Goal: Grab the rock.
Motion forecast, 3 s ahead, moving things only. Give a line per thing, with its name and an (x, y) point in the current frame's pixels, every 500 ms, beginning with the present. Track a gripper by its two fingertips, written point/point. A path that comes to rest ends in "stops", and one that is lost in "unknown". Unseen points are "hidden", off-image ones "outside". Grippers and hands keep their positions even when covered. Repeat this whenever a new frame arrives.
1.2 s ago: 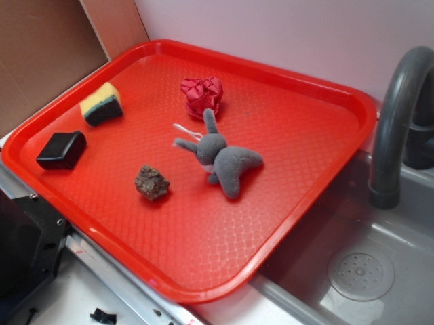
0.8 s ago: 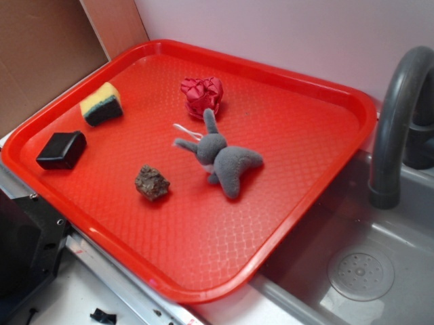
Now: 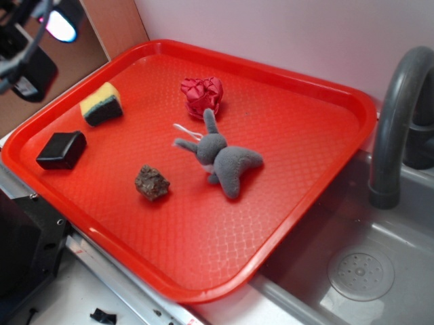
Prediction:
robot's right gripper: (80, 30)/(61, 73) (139, 79)/(96, 125) (169, 130)/(125, 169) (187, 170)/(145, 206) (189, 177)/(158, 205) (164, 163)/(142, 193) (107, 86)/(105, 117)

